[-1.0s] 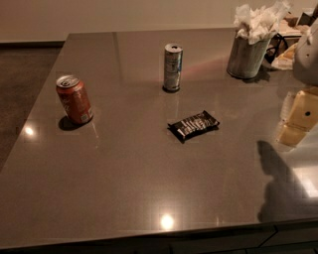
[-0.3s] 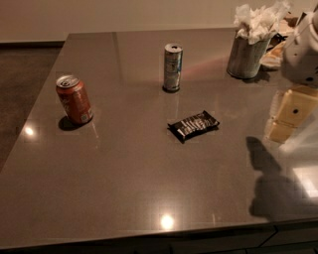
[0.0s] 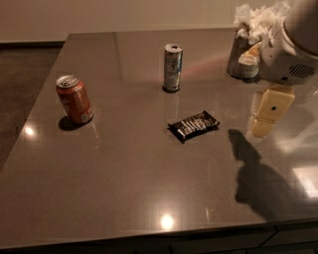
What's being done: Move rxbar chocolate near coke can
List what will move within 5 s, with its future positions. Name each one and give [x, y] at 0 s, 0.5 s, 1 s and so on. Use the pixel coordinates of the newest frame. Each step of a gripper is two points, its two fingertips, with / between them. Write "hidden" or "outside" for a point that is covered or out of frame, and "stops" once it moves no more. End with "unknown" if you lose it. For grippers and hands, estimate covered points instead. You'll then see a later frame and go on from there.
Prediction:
black rxbar chocolate: [194, 125] [194, 125] [194, 125] [194, 125] [194, 125] [194, 125] [194, 125] [189, 123] [180, 122] [161, 110] [139, 102]
robot gripper with yellow fingers: [255, 139]/[239, 61] [237, 135]/[218, 63] [225, 135]/[201, 72] [219, 140]/[192, 80] [212, 139]/[189, 91] [204, 136]/[187, 103] [196, 133]/[186, 115] [191, 130]/[184, 114] [181, 128]/[174, 114] [161, 117]/[156, 102] [139, 108]/[135, 94]

